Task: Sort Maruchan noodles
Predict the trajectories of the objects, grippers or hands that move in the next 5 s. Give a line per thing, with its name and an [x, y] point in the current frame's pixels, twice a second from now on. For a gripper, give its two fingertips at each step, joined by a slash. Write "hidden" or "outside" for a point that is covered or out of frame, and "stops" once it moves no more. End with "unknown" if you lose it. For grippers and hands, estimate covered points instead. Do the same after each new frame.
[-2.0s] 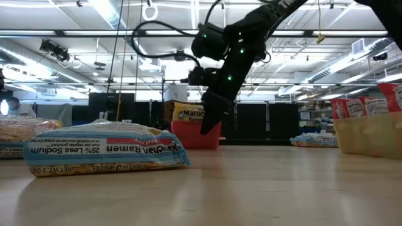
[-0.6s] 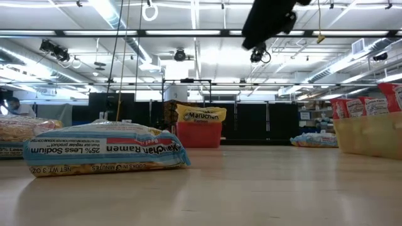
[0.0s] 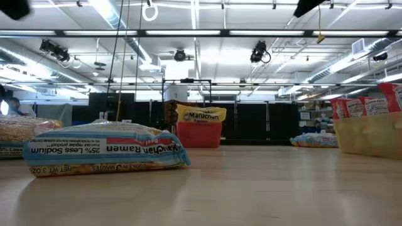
light blue ramen packet: [107, 149] [117, 147] [120, 144] [116, 49] [73, 2] [78, 60] [133, 112] [167, 136] [172, 141] [171, 141] [182, 141]
robot's left gripper: [22, 20]/outside [79, 130]/[61, 152] [88, 158]/[87, 160] outside outside [94, 37]/[95, 37] [129, 81]/[131, 81] [167, 101]/[173, 99] [153, 111]/[134, 118] [157, 138]/[127, 147] [163, 147]/[156, 151]
robot's right gripper: [298, 8]/[294, 17] outside/[320, 1] outside outside outside outside outside outside outside outside outside

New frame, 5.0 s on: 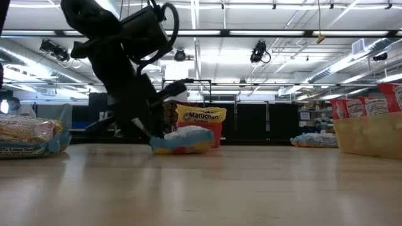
light blue ramen packet: [19, 137] [19, 137] [19, 137] [19, 137] [19, 137] [19, 137] [19, 137] [19, 137] [19, 137] [24, 139] [28, 93]
robot's left gripper: [163, 147]/[156, 151] [152, 89]/[151, 90] outside outside outside outside outside [40, 46]/[39, 39] [24, 117]/[15, 108] [19, 132]/[11, 122] [27, 99]/[26, 98]
robot's right gripper: outside outside [302, 4]/[301, 16] outside/[291, 11] outside/[297, 9] outside/[308, 1] outside/[311, 0] outside/[308, 1] outside outside outside

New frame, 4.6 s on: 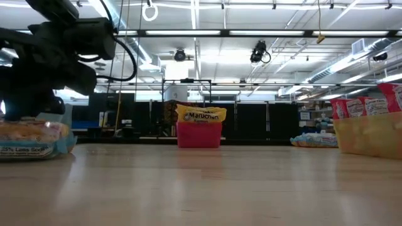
light blue ramen packet: [25, 139] [29, 81] [16, 34] hidden hidden hidden hidden hidden hidden hidden hidden
teal plastic bin: hidden hidden hidden hidden hidden hidden hidden [0, 113] [0, 117] [0, 120] [0, 123]
robot's left gripper: [17, 128]/[12, 122] [36, 80]/[36, 80] outside outside outside outside outside outside outside outside outside
robot's right gripper: outside outside outside outside outside/[284, 5] outside/[282, 6] outside/[282, 7] outside/[281, 7] outside/[284, 5] stops

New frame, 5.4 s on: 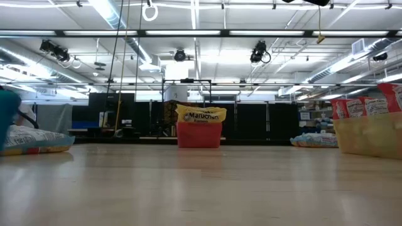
light blue ramen packet: [26, 141] [26, 141] [26, 141] [26, 141] [26, 141] [26, 141] [26, 141] [26, 141] [41, 124] [65, 96] hidden
teal plastic bin: [0, 123] [11, 127] [12, 127] [10, 126] [5, 125] hidden hidden hidden hidden hidden hidden
robot's left gripper: outside outside outside outside outside outside outside [5, 125]/outside [18, 138]/outside [40, 128]/[39, 129] outside
robot's right gripper: outside/[285, 0] outside outside outside outside outside outside outside outside outside outside

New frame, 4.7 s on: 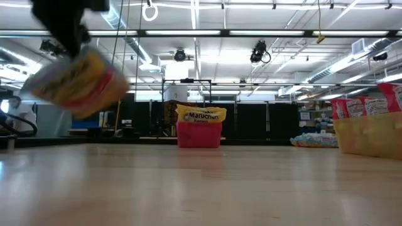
light blue ramen packet: [316, 140] [316, 140] [316, 140] [316, 140] [316, 140] [316, 140] [316, 140] [316, 140] [316, 140] [315, 138] [304, 132]
robot's left gripper: [78, 67]/[78, 66] outside outside outside outside outside outside outside [84, 15]/outside [113, 6]/outside [149, 2]/outside
robot's right gripper: outside outside outside outside outside outside [268, 28]/[279, 41] [293, 89]/[305, 84] [335, 131]/[337, 122] [313, 137]/[324, 132] [311, 144]/[312, 143]

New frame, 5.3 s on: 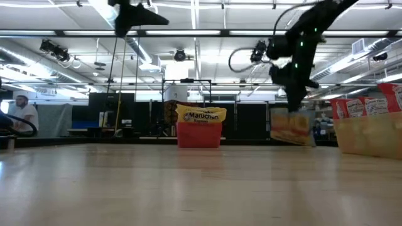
light blue ramen packet: [293, 127] hidden hidden hidden hidden hidden [85, 0] hidden hidden hidden hidden
robot's left gripper: [168, 21]/outside [200, 24]/[208, 8] [211, 24]/outside outside outside outside outside outside outside outside outside
robot's right gripper: [291, 116]/[291, 116] [273, 70]/[273, 70] outside outside outside outside outside outside outside stops

